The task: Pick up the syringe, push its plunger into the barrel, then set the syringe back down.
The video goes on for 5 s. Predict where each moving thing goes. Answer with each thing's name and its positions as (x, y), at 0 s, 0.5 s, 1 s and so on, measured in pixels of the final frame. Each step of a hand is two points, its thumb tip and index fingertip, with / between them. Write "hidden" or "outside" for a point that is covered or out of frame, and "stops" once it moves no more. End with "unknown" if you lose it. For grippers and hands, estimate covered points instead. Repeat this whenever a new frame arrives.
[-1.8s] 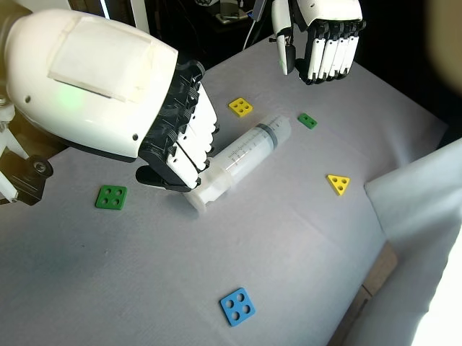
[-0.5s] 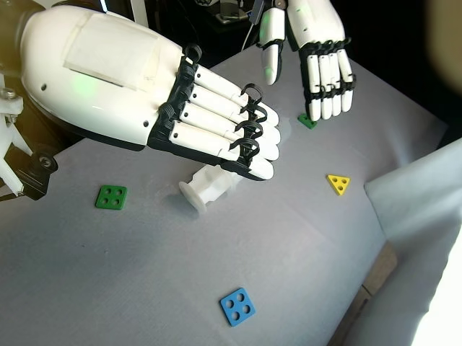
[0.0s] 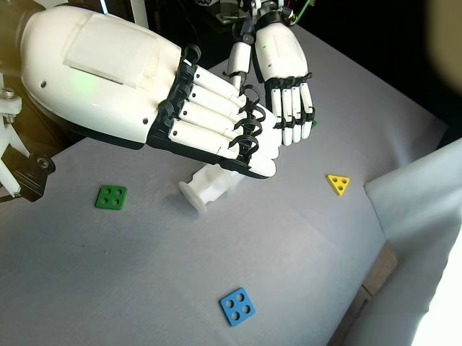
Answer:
large clear plastic syringe: (239, 161) (239, 161) (239, 161) (239, 161) (239, 161) (236, 157) (238, 155) (245, 151) (254, 145) (266, 133) (265, 132)
left robot hand: (209, 99)/(274, 121) (213, 95)/(276, 118) (214, 94)/(276, 118) (214, 92)/(276, 118) (215, 91)/(275, 119) (214, 93)/(274, 121) (214, 93)/(274, 121) (214, 81)/(281, 128) (217, 67)/(287, 140) (228, 55)/(282, 161) (214, 74)/(264, 181)
right robot hand: (234, 101)/(277, 146) (227, 123)/(269, 159) (225, 129)/(266, 168) (222, 135)/(264, 178) (219, 141)/(262, 186) (223, 143)/(254, 184) (229, 142)/(250, 177) (235, 137)/(258, 172) (243, 131)/(271, 168) (255, 126)/(288, 161) (252, 124)/(286, 159)

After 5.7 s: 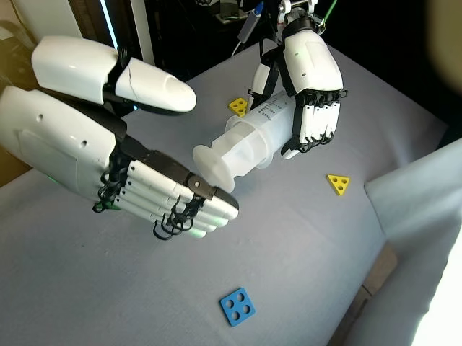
large clear plastic syringe: (262, 131) (261, 130) (267, 129) (276, 124) (276, 123) (276, 123) (274, 126) (271, 130) (256, 133) (243, 136) (240, 142)
left robot hand: (195, 102)/(238, 210) (208, 106)/(240, 193) (229, 95)/(262, 187) (244, 76)/(279, 169) (247, 72)/(282, 162) (251, 67)/(285, 156) (228, 65)/(279, 136) (199, 63)/(270, 113) (173, 62)/(253, 86) (157, 61)/(217, 59) (159, 65)/(221, 67)
right robot hand: (249, 120)/(284, 156) (248, 119)/(282, 159) (252, 121)/(289, 159) (256, 122)/(292, 158) (254, 121)/(289, 158) (252, 119)/(286, 159) (250, 119)/(279, 160) (248, 119)/(270, 162) (236, 122)/(252, 165) (223, 127)/(236, 165) (217, 130)/(235, 169)

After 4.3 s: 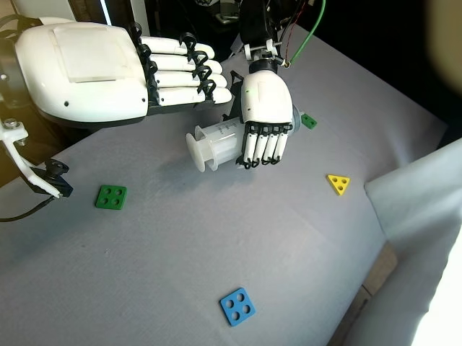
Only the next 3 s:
large clear plastic syringe: (245, 136) (240, 137) (241, 149) (243, 161) stops
left robot hand: (155, 58)/(214, 53) (159, 65)/(220, 67) (159, 65)/(221, 67) (159, 65)/(221, 66) (157, 68)/(212, 80) (148, 81)/(159, 89) (139, 82)/(147, 94)
right robot hand: (225, 126)/(238, 165) (219, 128)/(232, 165) (213, 134)/(238, 175) (194, 130)/(243, 182) (219, 109)/(261, 161) (258, 82)/(280, 101) (250, 71)/(262, 84)

